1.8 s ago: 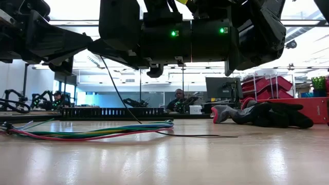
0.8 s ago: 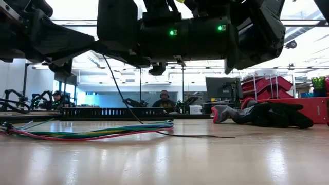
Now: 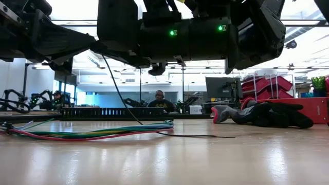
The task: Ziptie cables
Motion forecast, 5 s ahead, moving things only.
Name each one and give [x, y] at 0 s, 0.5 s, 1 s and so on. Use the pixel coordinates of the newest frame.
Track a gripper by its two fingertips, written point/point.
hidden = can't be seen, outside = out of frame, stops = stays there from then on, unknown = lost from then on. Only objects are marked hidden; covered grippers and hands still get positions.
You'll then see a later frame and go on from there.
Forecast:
left gripper: [96, 40]/[94, 44] [95, 39]/[94, 43] [94, 38]/[93, 42] [95, 37]/[93, 41] [95, 37]/[94, 42] [96, 38]/[95, 42] [96, 38]/[95, 42] [97, 40]/[96, 44] [96, 42]/[95, 46] [95, 44]/[95, 48] [94, 48]/[94, 52]
right gripper: [91, 45]/[92, 49] [90, 44]/[91, 48] [89, 44]/[90, 47] [89, 43]/[90, 47] [89, 43]/[90, 47] [90, 44]/[91, 47] [89, 42]/[91, 48] [93, 42]/[96, 52] [126, 47]/[130, 58] [165, 54]/[171, 65] [206, 67]/[212, 78]

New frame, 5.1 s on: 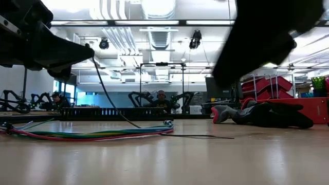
black zip tie: [138, 126] [151, 131] [159, 133] [159, 134] [155, 133] [149, 132] [146, 131] [141, 131] stops
left gripper: [94, 51]/[94, 55] [100, 68]/[99, 72] [103, 79]/[102, 83] [103, 81]/[102, 85] [106, 83]/[105, 87] [106, 84]/[105, 89] [106, 85]/[105, 89] [106, 85]/[105, 89] [105, 86]/[104, 90] [105, 86]/[104, 90] [111, 79]/[109, 84]
right gripper: [215, 75]/[221, 86] [218, 101]/[230, 110] [223, 120]/[242, 128] [230, 126]/[255, 136] [219, 124]/[237, 132] [209, 121]/[225, 129] [207, 121]/[220, 126] [196, 124]/[208, 130] [195, 124]/[206, 131] [194, 120]/[199, 123] [179, 110]/[182, 112]

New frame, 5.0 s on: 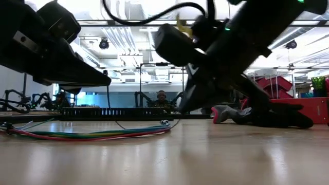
black zip tie: [140, 132] [144, 132] [159, 131] [166, 131] stops
left gripper: [111, 79]/[109, 84] [118, 79]/[117, 83] [122, 89]/[121, 93] [126, 94]/[125, 98] [127, 98]/[125, 103] [126, 104]/[124, 108] [127, 110]/[125, 114] [128, 114]/[126, 118] [129, 116]/[126, 119] [127, 120]/[124, 122] [126, 122]/[122, 125]
right gripper: [179, 110]/[182, 112] [166, 104]/[169, 105] [167, 107]/[170, 108] [168, 111]/[171, 112] [169, 112]/[173, 113] [171, 112]/[174, 113] [172, 112]/[175, 113] [173, 112]/[176, 113] [178, 112]/[181, 113] [183, 113]/[186, 114] [186, 113]/[189, 114]

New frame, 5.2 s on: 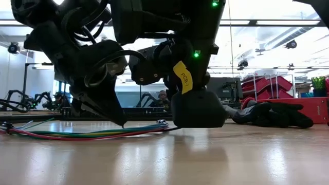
black zip tie: [167, 130] [167, 130] [167, 130] [167, 130] [166, 127] [163, 123] [161, 121] [159, 120] stops
right gripper: [186, 113]/[189, 114] [187, 113]/[190, 115] [187, 113]/[190, 114] [187, 113]/[190, 114] [185, 111]/[188, 112] [181, 107]/[184, 108] [176, 105]/[179, 106] [173, 103]/[176, 104] [170, 103]/[173, 104] [168, 102]/[171, 103] [164, 102]/[167, 103]

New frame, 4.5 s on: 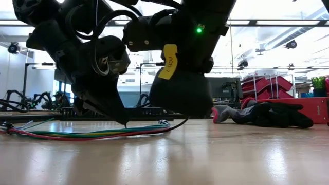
black zip tie: [159, 119] [158, 119] [157, 119] [156, 119] [157, 119] [156, 119] [154, 118] [153, 116] [152, 115] [151, 114] [145, 108]
left gripper: [128, 121]/[125, 124] [128, 122]/[124, 125] [127, 122]/[124, 125] [128, 121]/[125, 124] [129, 119]/[126, 122] [131, 118]/[128, 121] [134, 115]/[131, 118] [136, 112]/[133, 116] [137, 111]/[134, 115] [138, 110]/[135, 115] [139, 103]/[137, 107]
right gripper: [168, 102]/[171, 103] [164, 102]/[167, 103] [161, 101]/[164, 102] [159, 101]/[162, 102] [157, 101]/[160, 102] [153, 101]/[156, 102] [149, 101]/[152, 102] [144, 97]/[148, 99] [141, 96]/[150, 98] [138, 95]/[152, 98] [138, 86]/[158, 87]

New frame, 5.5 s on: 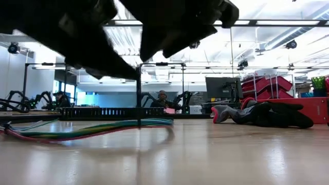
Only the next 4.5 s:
black zip tie: [139, 102] [137, 111] [133, 110] [138, 112] [143, 110] [148, 108] [148, 108] [149, 108] stops
left gripper: [140, 76]/[138, 80] [132, 96]/[130, 101] [129, 92]/[126, 97] [126, 92]/[124, 98] [121, 94]/[118, 101] [116, 93]/[113, 101] [112, 77]/[114, 90] [113, 72]/[116, 87] [118, 75]/[120, 89] [123, 77]/[123, 91]
right gripper: [143, 61]/[166, 57] [129, 44]/[153, 48] [119, 73]/[140, 75] [118, 85]/[132, 85] [121, 85]/[129, 87] [123, 85]/[126, 88] stops

